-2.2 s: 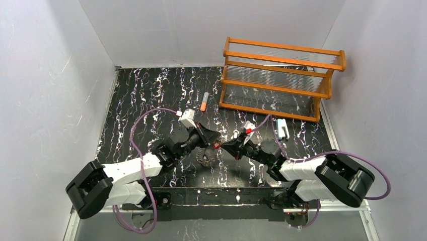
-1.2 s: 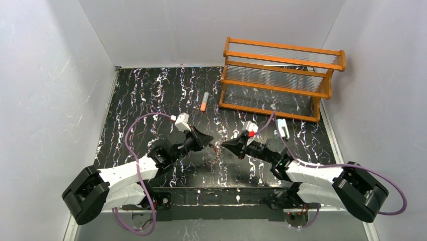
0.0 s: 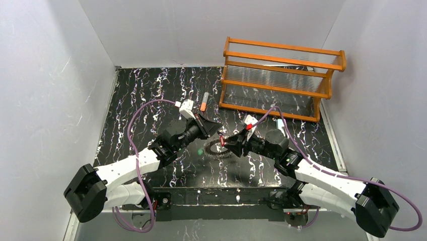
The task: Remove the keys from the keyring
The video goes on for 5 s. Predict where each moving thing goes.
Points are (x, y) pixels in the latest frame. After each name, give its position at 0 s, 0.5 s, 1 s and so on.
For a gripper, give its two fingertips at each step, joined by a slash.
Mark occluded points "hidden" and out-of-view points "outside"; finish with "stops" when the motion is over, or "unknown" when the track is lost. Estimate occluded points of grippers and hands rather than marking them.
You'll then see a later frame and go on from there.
large metal keyring with tagged keys: (218, 148) (221, 150) (220, 148) (220, 145) (220, 145) (223, 149) (225, 151) (225, 151) (226, 153) (227, 155) (226, 147)
robot's left gripper: (220, 123)/(221, 123) (223, 126)/(223, 126) (225, 126)/(225, 126) (224, 126)/(225, 126) (224, 126)/(225, 126) (214, 125)/(220, 129) (216, 136)/(223, 143) (222, 139)/(225, 144) (218, 145)/(222, 152) (221, 144)/(224, 152) (222, 138)/(222, 140)
robot's right gripper: (224, 144)/(228, 138) (220, 145)/(226, 135) (218, 141)/(224, 132) (219, 139)/(222, 135) (221, 138)/(221, 138) (227, 136)/(227, 136) (227, 140)/(227, 140) (227, 141)/(227, 141) (227, 144)/(227, 144) (227, 149)/(227, 149) (230, 146)/(230, 143)

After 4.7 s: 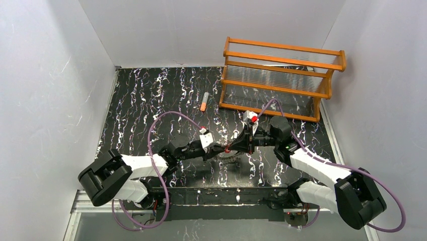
large metal keyring with tagged keys: (228, 155) (227, 143) (225, 139) (223, 137) (224, 134) (224, 133) (224, 133) (225, 133) (225, 134) (225, 134) (223, 139)
robot's left gripper: (224, 147)/(225, 148) (221, 136)/(221, 138) (219, 133)/(220, 135) stops
robot's right gripper: (227, 147)/(227, 147) (232, 151)/(233, 144) (233, 152)/(236, 144) (224, 150)/(228, 140) (219, 145)/(223, 135) (217, 143)/(222, 136) (218, 140)/(223, 133) (218, 141)/(222, 133) (220, 138)/(221, 136) (219, 139)/(220, 137) (225, 140)/(225, 139)

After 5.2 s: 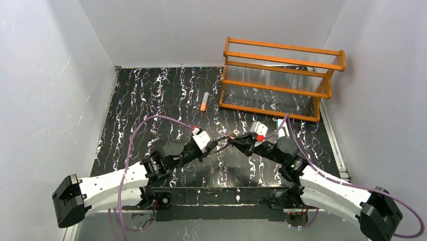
large metal keyring with tagged keys: (222, 144) (224, 153) (222, 158) (224, 160) (225, 160) (227, 160) (230, 159) (231, 159) (230, 160) (230, 162) (232, 168)
robot's left gripper: (216, 140)/(218, 142) (218, 150)/(219, 152) (216, 153)/(220, 162) (218, 147)/(223, 159) (225, 145)/(228, 159) (230, 144)/(232, 156) (233, 148)/(234, 157) (233, 149)/(234, 154) (232, 147)/(233, 151) (230, 149)/(232, 156) (231, 152)/(232, 162)
robot's right gripper: (228, 138)/(228, 138) (228, 144)/(228, 144) (229, 147)/(230, 147) (232, 151)/(232, 151) (232, 151)/(232, 151) (233, 153)/(233, 152) (233, 154)/(233, 154) (234, 153)/(234, 153) (236, 156)/(236, 156) (235, 158)/(236, 158) (235, 160)/(235, 159)

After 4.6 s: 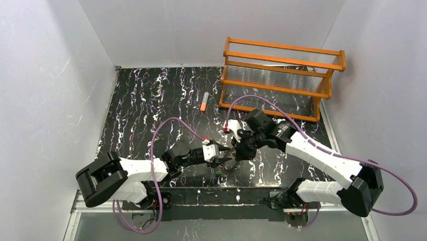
large metal keyring with tagged keys: (230, 163) (232, 169) (234, 170) (234, 167) (236, 169) (238, 171) (239, 171) (241, 171) (242, 171) (244, 170) (242, 166)
robot's left gripper: (231, 150)/(232, 158) (230, 153)/(231, 162) (230, 157)/(230, 158) (228, 154)/(228, 156) (227, 153)/(228, 157) (227, 153)/(229, 162) (229, 154)/(231, 166) (229, 152)/(233, 164) (232, 157)/(234, 165) (235, 159)/(235, 160) (233, 155)/(234, 156)

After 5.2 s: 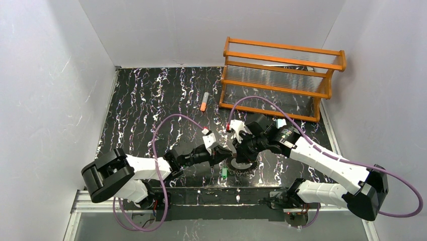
large metal keyring with tagged keys: (242, 163) (228, 160) (230, 164) (233, 169) (231, 170) (232, 168) (231, 164) (228, 162) (225, 162) (222, 162) (221, 163)
robot's left gripper: (232, 152)/(232, 153) (226, 147)/(227, 148) (222, 145)/(225, 150) (221, 146)/(226, 160) (225, 147)/(227, 161) (231, 155)/(231, 159) (229, 150)/(230, 153) (226, 149)/(226, 152) (224, 149)/(225, 151) (222, 149)/(223, 152) (221, 148)/(222, 152)
robot's right gripper: (236, 161)/(237, 161) (232, 158)/(233, 157) (230, 156)/(230, 156) (231, 157)/(231, 156) (230, 157)/(230, 157) (230, 158)/(230, 158) (231, 158)/(231, 157) (230, 158)/(230, 158) (226, 161)/(226, 161) (223, 164)/(223, 163) (223, 164)/(223, 164)

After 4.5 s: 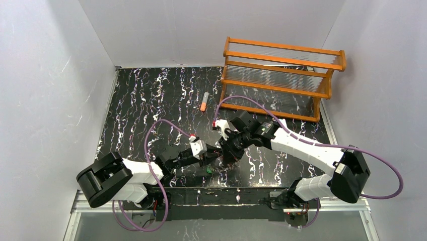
large metal keyring with tagged keys: (222, 162) (221, 163) (221, 163) (220, 161) (222, 160) (228, 160) (233, 162) (231, 159) (230, 156) (231, 152) (231, 148)
robot's left gripper: (222, 149)/(223, 152) (221, 148)/(222, 152) (220, 149)/(222, 152) (219, 146)/(221, 150) (223, 146)/(224, 149) (227, 151)/(228, 154) (231, 158)/(231, 161) (230, 152)/(231, 154) (229, 149)/(230, 152) (227, 148)/(228, 151) (227, 146)/(228, 148)
robot's right gripper: (223, 164)/(223, 163) (223, 164)/(223, 164) (222, 165)/(222, 164) (222, 162)/(222, 161) (222, 159)/(222, 159) (225, 156)/(226, 156) (218, 143)/(219, 139) (230, 147)/(234, 141) (231, 159)/(235, 153) (231, 164)/(235, 156) (227, 156)/(232, 146)

